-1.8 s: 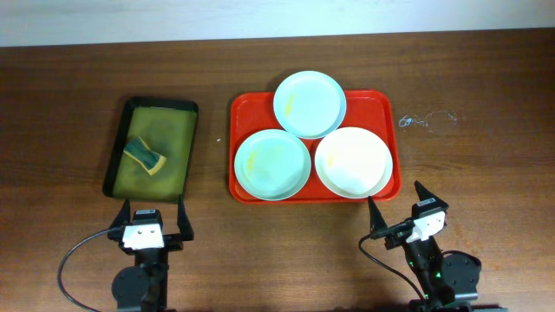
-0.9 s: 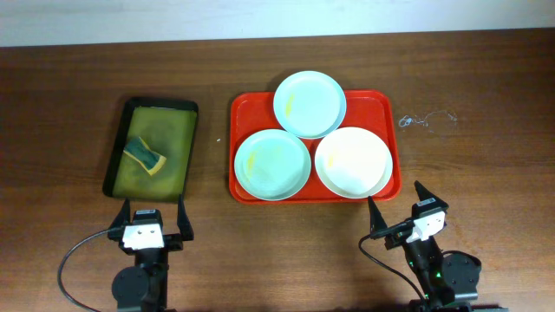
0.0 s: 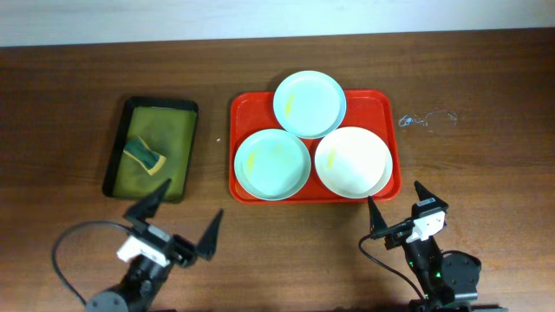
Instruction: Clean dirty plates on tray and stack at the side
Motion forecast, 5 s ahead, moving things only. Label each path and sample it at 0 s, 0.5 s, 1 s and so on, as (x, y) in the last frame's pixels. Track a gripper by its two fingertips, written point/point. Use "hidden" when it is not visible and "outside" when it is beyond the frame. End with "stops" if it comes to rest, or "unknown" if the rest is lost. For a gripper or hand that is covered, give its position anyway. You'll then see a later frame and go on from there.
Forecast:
green and yellow sponge: (145, 155) (145, 155) (145, 156) (150, 156) (153, 158) (152, 161) (155, 160) (225, 159) (267, 159) (261, 160) (258, 160)
robot's left gripper: (171, 181)/(220, 209) (131, 166)/(174, 149) (119, 170)/(146, 138) (142, 149)/(146, 143) (149, 178)/(173, 148) (148, 168)/(162, 151) (141, 127)/(141, 127) (227, 106)/(227, 106) (265, 156)/(265, 156) (260, 157)/(260, 157) (260, 157)/(260, 157)
robot's right gripper: (371, 196)/(414, 182) (371, 196)/(414, 182) (371, 196)/(414, 182) (371, 196)/(414, 182) (371, 196)/(414, 182) (371, 196)/(414, 182) (371, 196)/(414, 182) (371, 196)/(414, 182) (373, 208)/(425, 180) (316, 128)/(342, 121) (296, 162)/(315, 162)

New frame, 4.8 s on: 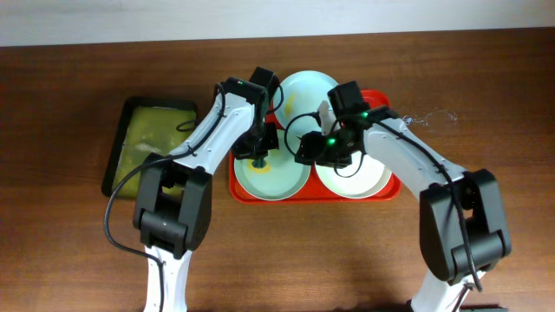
green and yellow sponge: (258, 160) (258, 160) (258, 159) (261, 161) (266, 163) (264, 161) (267, 161) (268, 154) (250, 159) (250, 172) (221, 179)
white plate: (353, 162) (352, 162) (354, 161) (364, 155) stops
robot's left gripper: (260, 157)/(260, 157) (261, 156)/(261, 156) (261, 156)/(261, 156) (260, 156)/(260, 156) (269, 162)/(271, 162) (254, 155)/(277, 152) (269, 159)/(269, 159) (245, 150)/(245, 150) (253, 155)/(253, 155) (270, 168)/(270, 168) (221, 151)/(221, 151)
robot's right gripper: (296, 160)/(316, 161) (297, 167)/(316, 165) (289, 177)/(311, 175) (301, 161)/(320, 160) (309, 161)/(310, 161) stops

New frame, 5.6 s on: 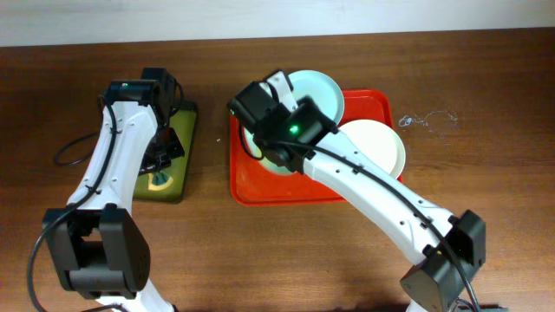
green and yellow sponge: (160, 175) (161, 175) (162, 175) (163, 174) (164, 173) (164, 172) (164, 172) (162, 167) (161, 161) (166, 156) (196, 151)
pale green plate: (283, 138) (308, 105) (363, 117) (446, 114) (439, 123) (435, 128) stops
light blue plate: (308, 104) (308, 104) (308, 104) (308, 104) (308, 104) (301, 106) (278, 146) (277, 148) (277, 150) stops
robot's left gripper: (155, 172)/(155, 172) (155, 170)/(155, 170) (157, 173)/(157, 173) (157, 170)/(157, 170) (158, 170)/(158, 170) (158, 169)/(158, 169) (158, 168)/(158, 168) (160, 148)/(160, 148) (163, 157)/(163, 157) (159, 131)/(159, 131) (256, 148)/(256, 148)
robot's right gripper: (306, 107)/(306, 107) (304, 60)/(304, 60) (421, 85)/(421, 85) (473, 119)/(488, 126) (337, 93)/(358, 88) (324, 99)/(342, 94) (311, 137)/(311, 137) (313, 154)/(314, 153) (311, 147)/(311, 147) (310, 146)/(310, 146) (302, 146)/(302, 146)

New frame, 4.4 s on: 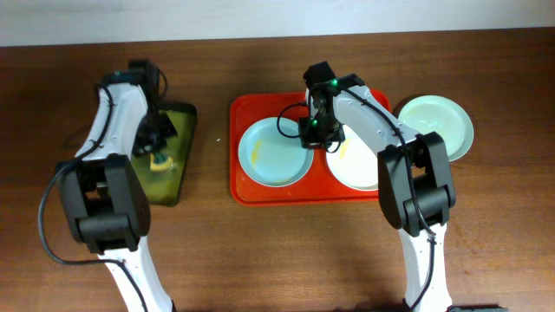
green and yellow sponge: (160, 157) (190, 152) (221, 148) (251, 143) (205, 149) (158, 156) (138, 159) (136, 160) (136, 161) (138, 160) (140, 159)
light blue plate: (276, 152) (273, 151) (270, 151) (267, 151) hidden hidden hidden hidden (413, 98) (425, 114) (435, 127)
robot's left gripper: (157, 153)/(157, 153) (247, 144)/(247, 144) (256, 155)/(256, 155) (249, 136)/(249, 136) (230, 155)/(230, 155) (162, 137)/(162, 137) (127, 154)/(127, 154) (128, 155)/(128, 155) (129, 155)/(129, 155) (132, 154)/(132, 154) (135, 153)/(135, 153)
robot's right gripper: (310, 146)/(310, 146) (302, 146)/(302, 146) (302, 145)/(303, 145) (301, 145)/(301, 145) (300, 146)/(300, 146) (326, 98)/(326, 98) (291, 71)/(291, 71) (330, 89)/(330, 89) (479, 104)/(479, 104) (452, 117)/(484, 130) (381, 132)/(416, 139)

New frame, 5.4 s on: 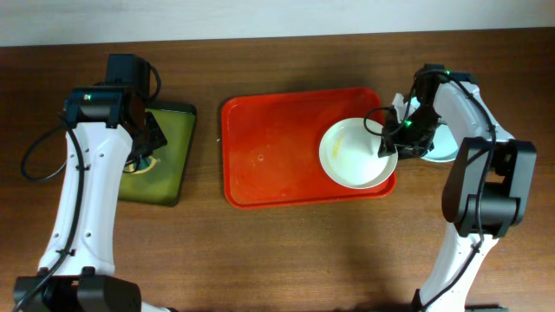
green and yellow sponge: (141, 159) (142, 159) (146, 158) (157, 150) (168, 155) (214, 144) (257, 135) (255, 148) (266, 146) (252, 140) (175, 141)
white plate: (358, 153) (333, 153) (321, 148) (291, 148) (291, 148) (287, 149) (283, 150) (278, 152) (277, 154) stops
robot's left gripper: (135, 153)/(135, 153) (135, 153)/(135, 153) (138, 152)/(138, 152) (149, 143)/(149, 143) (164, 153)/(164, 153) (165, 115)/(165, 115) (263, 135)/(263, 135) (251, 148)/(251, 148) (268, 129)/(268, 129) (239, 146)/(239, 146) (154, 129)/(154, 129)
robot's right gripper: (380, 155)/(396, 157) (366, 151)/(372, 151) (362, 152)/(364, 153) (326, 148)/(326, 148) (326, 147)/(326, 147) (325, 145)/(325, 145) (316, 146)/(316, 146) (314, 147)/(314, 147) (311, 147)/(311, 147) stops

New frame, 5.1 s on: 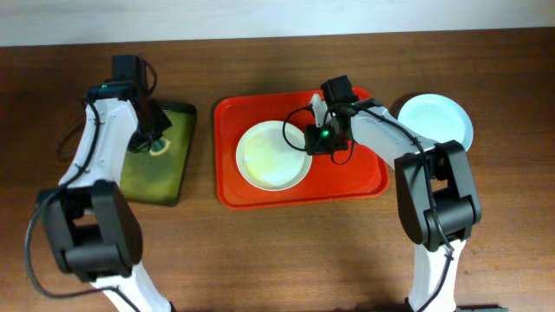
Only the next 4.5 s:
green and yellow sponge: (157, 142) (163, 157) stops
white plate: (274, 155) (278, 146) (298, 105) (325, 91) (388, 96) (450, 116) (434, 126) stops
robot's left gripper: (152, 138)/(152, 138) (137, 166)/(157, 151) (121, 168)/(155, 140) stops
robot's right gripper: (308, 149)/(309, 149) (309, 151)/(309, 151) (337, 88)/(337, 88) (311, 65)/(311, 64) (427, 94)/(427, 94) (487, 130)/(487, 130) (464, 127)/(502, 145) (432, 199)/(475, 216) (409, 201)/(455, 207) (387, 195)/(434, 189)

